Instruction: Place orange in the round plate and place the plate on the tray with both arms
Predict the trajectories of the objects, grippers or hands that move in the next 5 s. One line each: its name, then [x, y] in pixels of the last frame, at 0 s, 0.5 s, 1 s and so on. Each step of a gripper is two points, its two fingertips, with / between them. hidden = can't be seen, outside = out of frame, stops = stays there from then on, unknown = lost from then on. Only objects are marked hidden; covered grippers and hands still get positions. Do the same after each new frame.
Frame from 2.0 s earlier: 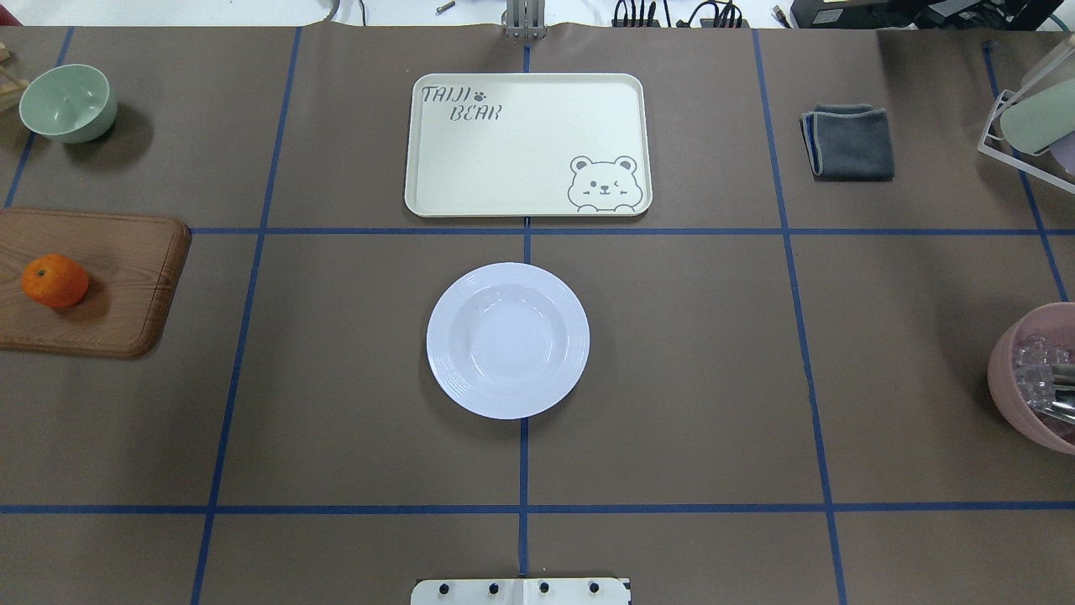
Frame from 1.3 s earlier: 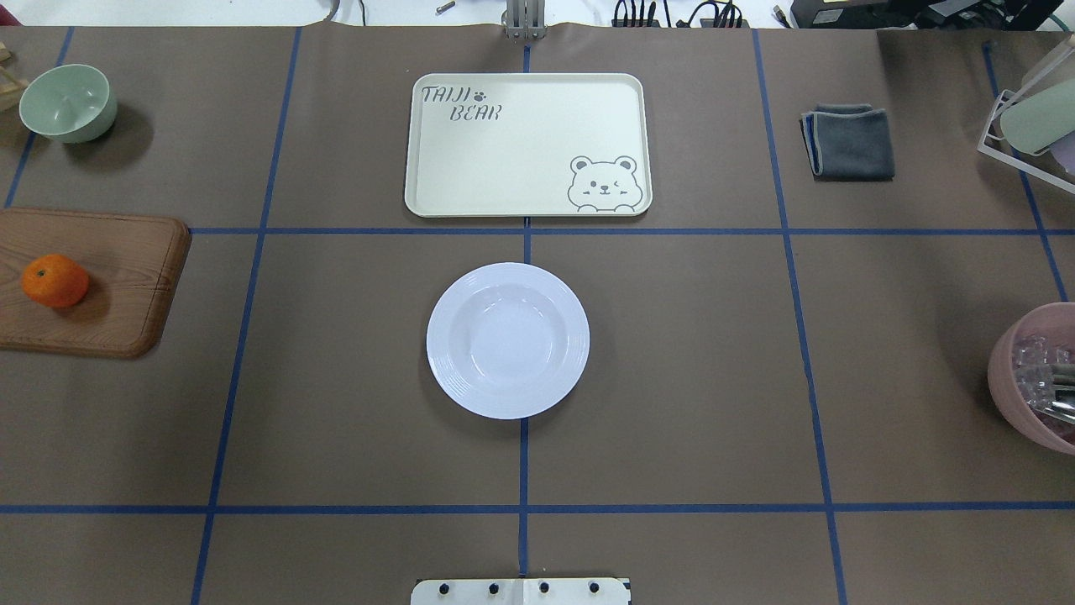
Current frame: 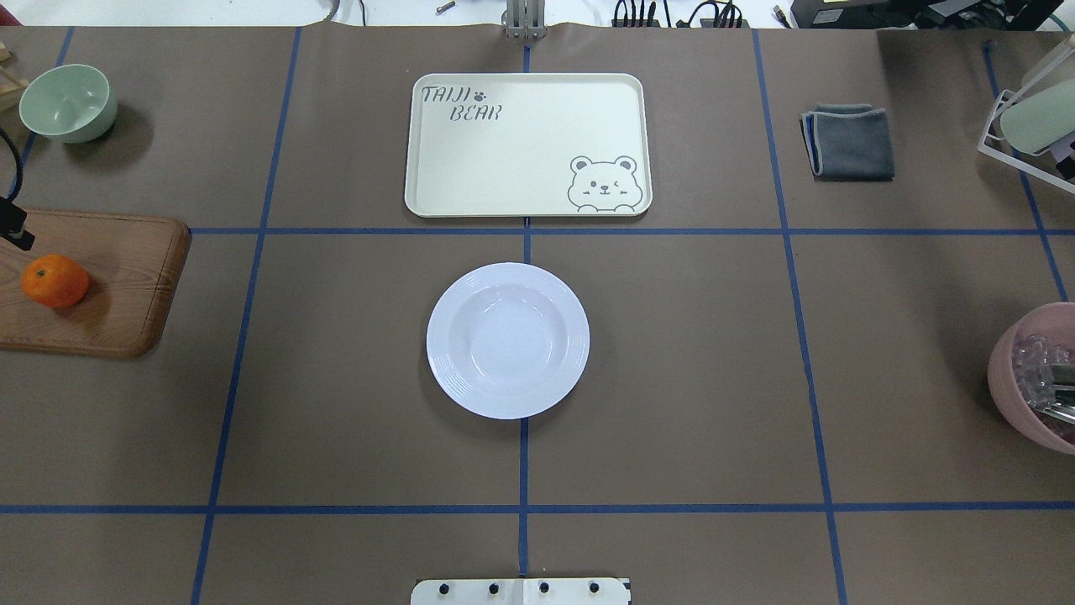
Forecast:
orange: [55, 281] [55, 281] [55, 281] [55, 281] [119, 265] [190, 248] [275, 249] [384, 283] [493, 317] [512, 327] [513, 331]
robot's left gripper: outside/[29, 246] outside/[54, 252] [8, 265]/[69, 262] [25, 276]/[86, 273] [34, 280]/[89, 279] [101, 248]/[147, 239] [291, 253]/[334, 234] [425, 269]/[470, 248] [483, 322]/[528, 305] [489, 337]/[533, 321] [488, 334]/[534, 319]
robot's right gripper: [1065, 174]/outside [1052, 179]/outside [1047, 180]/outside [1046, 181]/outside [1045, 182]/outside [1042, 180]/outside [1036, 177]/outside [1011, 185]/[1062, 164] [982, 191]/[1030, 175] [956, 199]/[1005, 187] [949, 204]/[997, 192]

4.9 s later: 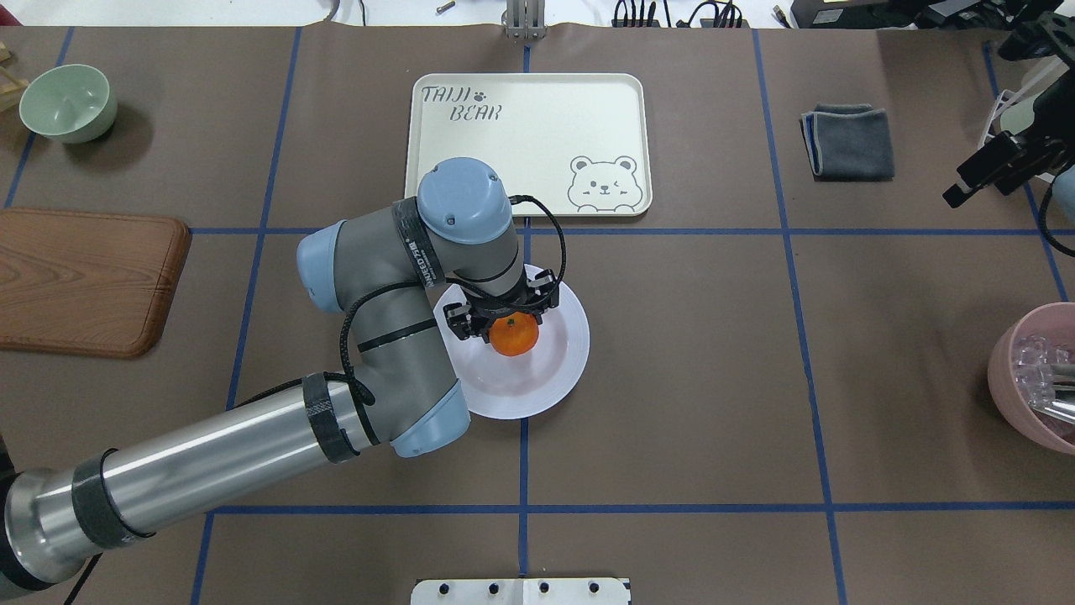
orange: [514, 331] [511, 331] [511, 331] [511, 331] [511, 331] [511, 331] [511, 331] [511, 331] [509, 330] [501, 326] [490, 299]
white round plate: [507, 339] [507, 339] [507, 339] [507, 339] [507, 339] [507, 339] [507, 339] [507, 339] [505, 338] [497, 334] [488, 320]
robot's left gripper: [488, 335]/[534, 319] [480, 332]/[539, 311] [436, 293]/[497, 267] [349, 251]/[412, 227] [303, 231]/[367, 209] [297, 228]/[362, 207] stops
robot's right gripper: [949, 203]/[998, 192] [913, 204]/[965, 196] [800, 234]/[854, 237] [712, 278]/[762, 288] [615, 300]/[658, 323] [563, 315]/[597, 347] [556, 333]/[590, 365] [552, 328]/[583, 359] [543, 325]/[571, 355] [538, 328]/[562, 354] [540, 330]/[543, 334]

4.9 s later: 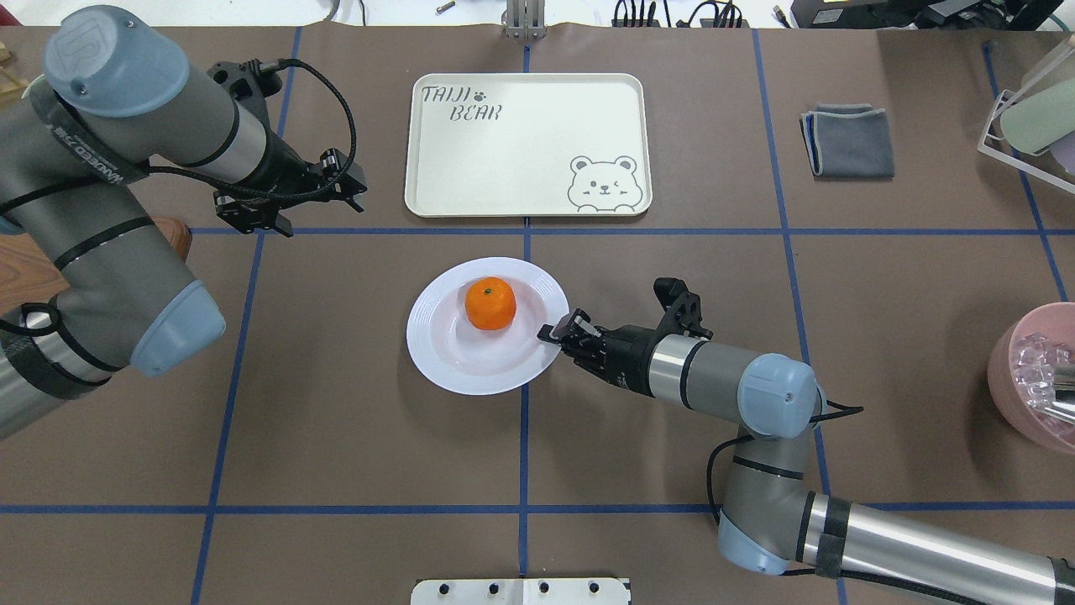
orange: [490, 304] [491, 263] [517, 196] [519, 167] [520, 139] stops
white round plate: [487, 324] [494, 287] [516, 219] [516, 188] [516, 157] [516, 143] stops
robot's left gripper: [293, 228]/[357, 206] [292, 227]/[356, 204] [283, 227]/[348, 203] [269, 234]/[334, 211] [258, 237]/[324, 213] [252, 230]/[318, 205] [235, 227]/[301, 200] [145, 215]/[214, 198] [31, 197]/[103, 197] outside outside
robot's right gripper: [541, 333]/[544, 337] [547, 299]/[549, 302] [566, 236]/[567, 239] [545, 174]/[547, 177] [554, 161]/[560, 174] [579, 120]/[594, 170] [640, 116]/[655, 172] [778, 88]/[807, 136] [878, 81]/[926, 101] [986, 84]/[1043, 77] outside

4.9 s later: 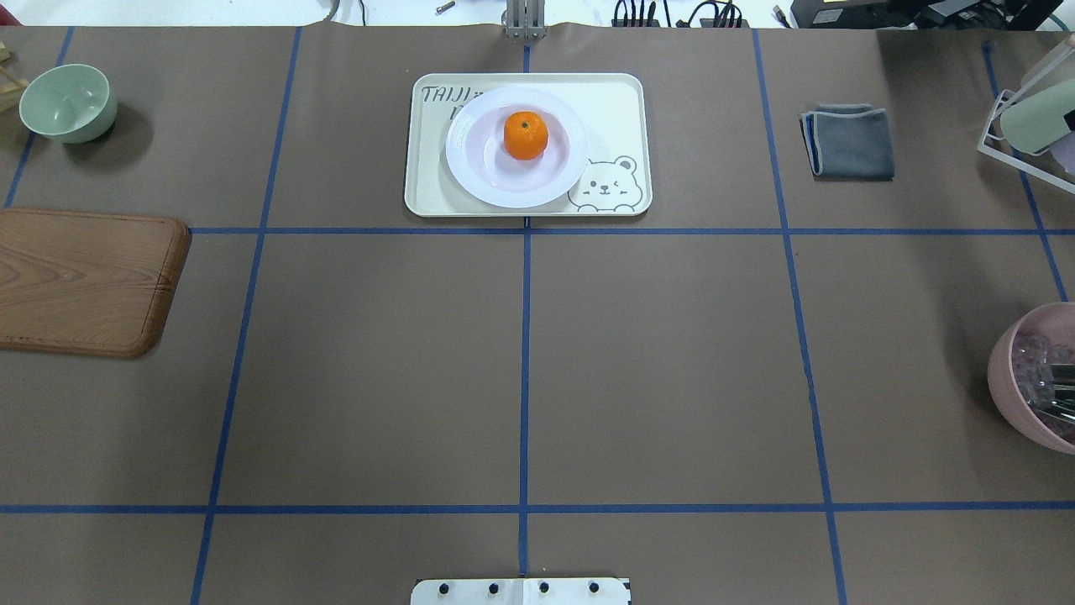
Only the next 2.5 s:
robot's right gripper: [1071, 123]/outside outside outside outside outside outside

